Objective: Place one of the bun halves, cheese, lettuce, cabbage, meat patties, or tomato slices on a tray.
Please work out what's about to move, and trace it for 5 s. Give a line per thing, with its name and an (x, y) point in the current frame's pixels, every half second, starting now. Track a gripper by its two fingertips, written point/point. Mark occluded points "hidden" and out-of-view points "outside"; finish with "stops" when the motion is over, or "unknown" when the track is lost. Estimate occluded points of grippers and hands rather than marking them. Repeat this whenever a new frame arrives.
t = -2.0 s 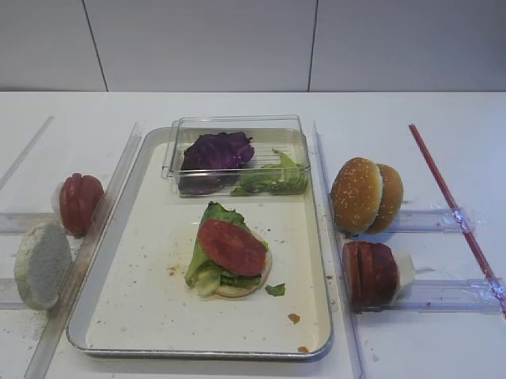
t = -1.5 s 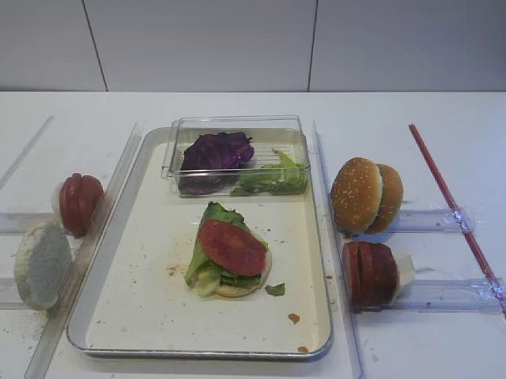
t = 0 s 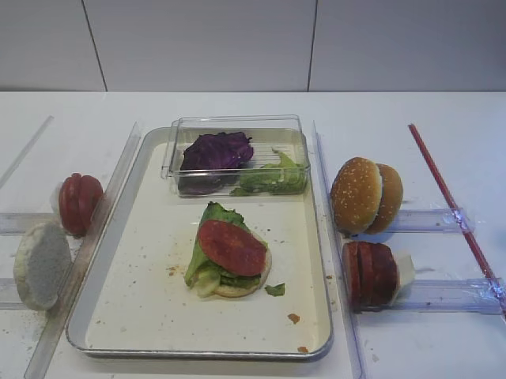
robot's right gripper: outside (458, 261)/outside (360, 247)/(407, 246) (335, 251)/(378, 250) (326, 256)/(368, 256) (320, 259)/(361, 260) (315, 269)/(355, 270) (324, 266)/(365, 267) (323, 259)/(363, 261) (325, 266)/(362, 267) (340, 266)/(359, 266)

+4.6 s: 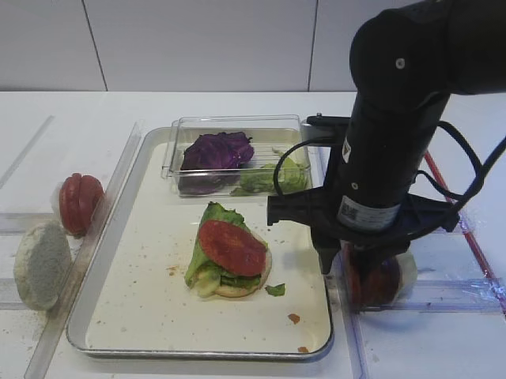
round pink meat slice: (352, 276) (353, 275) (355, 276) (356, 277) (358, 276) (359, 276) (363, 273) (348, 266) (297, 231) (237, 232) (221, 238)
robot's right gripper: (328, 266)/(361, 267) (343, 266)/(358, 266) (346, 266)/(357, 266) (347, 272)/(357, 272) (356, 267)/(366, 267) (357, 266)/(368, 266) (359, 258)/(370, 258) (355, 255)/(366, 255) (294, 225)/(305, 226) (234, 220)/(243, 222) (210, 225)/(219, 227)

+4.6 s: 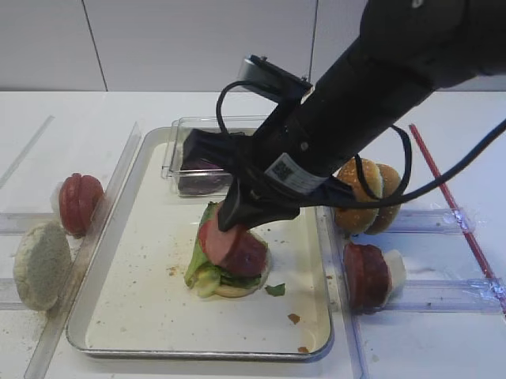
round pink meat slice: (225, 235) (220, 239) (214, 243) (215, 244) (223, 241) (227, 243) stops
robot's right gripper: (224, 223)/(233, 225) (210, 225)/(219, 227) (215, 230)/(223, 232) (218, 238)/(226, 240) (230, 233)/(238, 235) (223, 235)/(250, 242) (236, 235)/(266, 240) (251, 218)/(282, 220) (273, 205)/(307, 204) (276, 196)/(320, 194) (285, 189)/(329, 187)

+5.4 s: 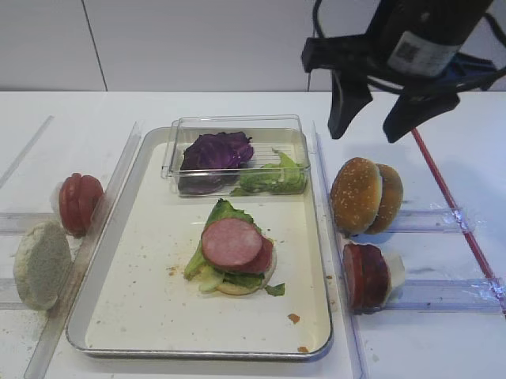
robot's right gripper: (342, 129)/(388, 131) (445, 130)/(493, 133) outside outside outside outside stops

